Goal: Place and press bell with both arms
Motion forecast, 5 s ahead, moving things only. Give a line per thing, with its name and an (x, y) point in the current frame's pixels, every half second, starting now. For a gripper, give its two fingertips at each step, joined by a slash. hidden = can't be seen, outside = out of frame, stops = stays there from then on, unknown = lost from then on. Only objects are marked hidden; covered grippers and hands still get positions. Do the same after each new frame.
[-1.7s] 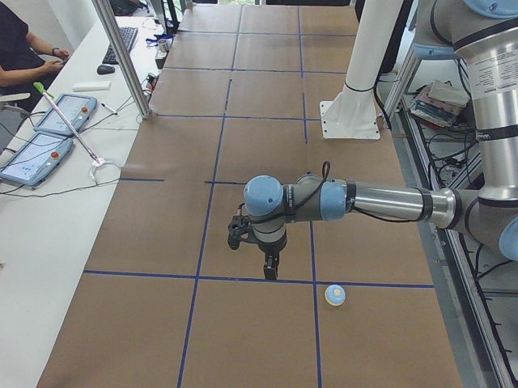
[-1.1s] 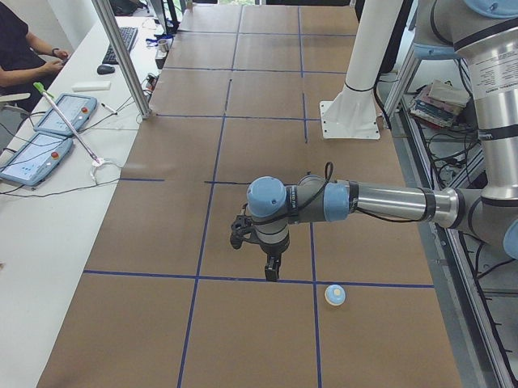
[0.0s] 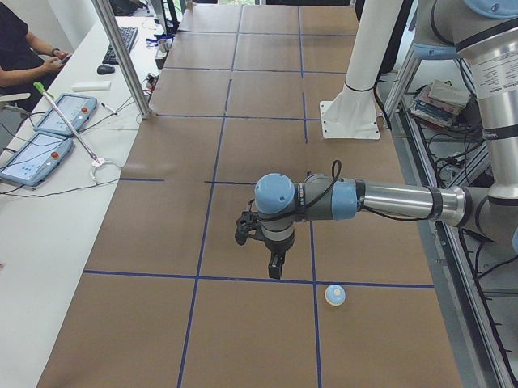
small blue bell: (335, 295) (335, 295) (335, 295) (335, 295) (335, 295) (335, 295) (335, 295) (335, 295) (335, 295) (331, 288) (315, 259)
robot's left gripper: (278, 274)/(284, 246) (278, 269)/(285, 243) (295, 280)/(299, 254) (315, 302)/(318, 276) (324, 297)/(330, 272) (330, 304)/(335, 280) (333, 307)/(338, 282) (335, 307)/(340, 283) (334, 307)/(339, 284) (330, 298)/(336, 281) (315, 267)/(321, 250)

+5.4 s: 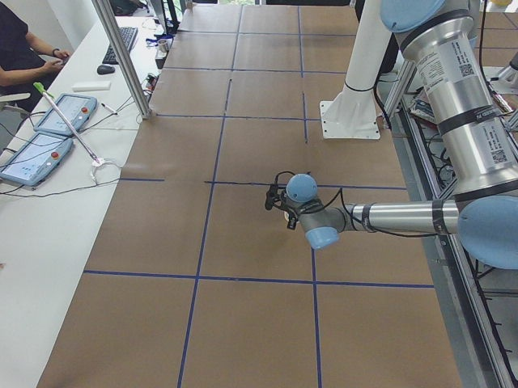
small blue bell: (292, 216) (279, 181) (266, 146) (260, 132) (254, 117) (250, 111) stops
robot's left gripper: (292, 224)/(297, 208) (270, 187)/(273, 173) (269, 153)/(270, 141) (269, 126)/(268, 117) (258, 117)/(257, 108) (253, 117)/(251, 109) (250, 118)/(248, 110) (251, 118)/(250, 109) (251, 118)/(249, 107) (252, 114)/(249, 100) (255, 126)/(253, 110)
robot's right gripper: (283, 1)/outside (283, 1)/outside (282, 1)/outside (282, 2)/outside (282, 2)/outside (280, 3)/outside (280, 3)/outside (280, 3)/outside (280, 3)/outside (271, 9)/(268, 4) (258, 30)/(257, 25)

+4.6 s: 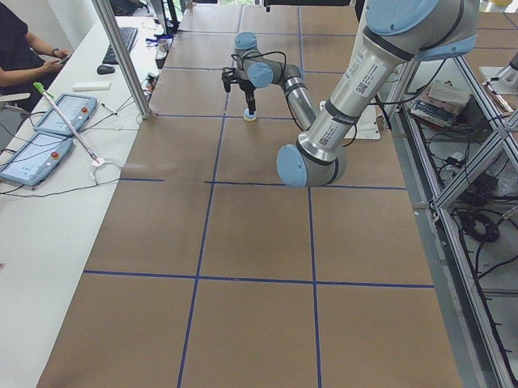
robot's left gripper: (252, 115)/(249, 101) (257, 127)/(254, 111) (258, 129)/(256, 112) (262, 132)/(260, 115) (265, 137)/(263, 120) (265, 138)/(264, 121) (265, 137)/(264, 120) stops
robot's right gripper: (268, 11)/(265, 6) (257, 37)/(257, 33) (265, 78)/(266, 72) (259, 105)/(262, 97) (255, 108)/(255, 108) (251, 110)/(251, 110) (250, 108)/(250, 108) (249, 109)/(249, 109) (250, 110)/(250, 110) (250, 107)/(250, 107) (252, 89)/(252, 89)

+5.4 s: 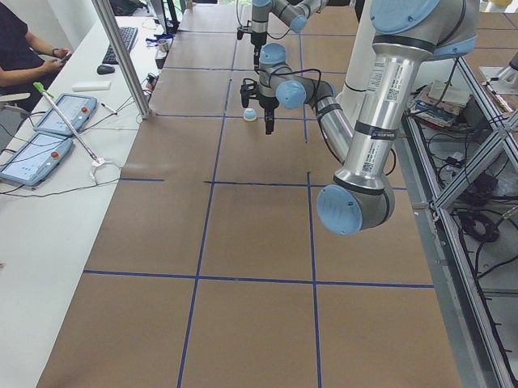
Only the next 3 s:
robot's left gripper: (268, 134)/(267, 117) (264, 144)/(266, 127) (247, 178)/(256, 160) (253, 235)/(266, 212) (272, 268)/(278, 240) (270, 272)/(275, 242) (268, 280)/(271, 249)
robot's right gripper: (257, 71)/(257, 68) (256, 41)/(255, 34) (258, 12)/(255, 5) outside outside stops

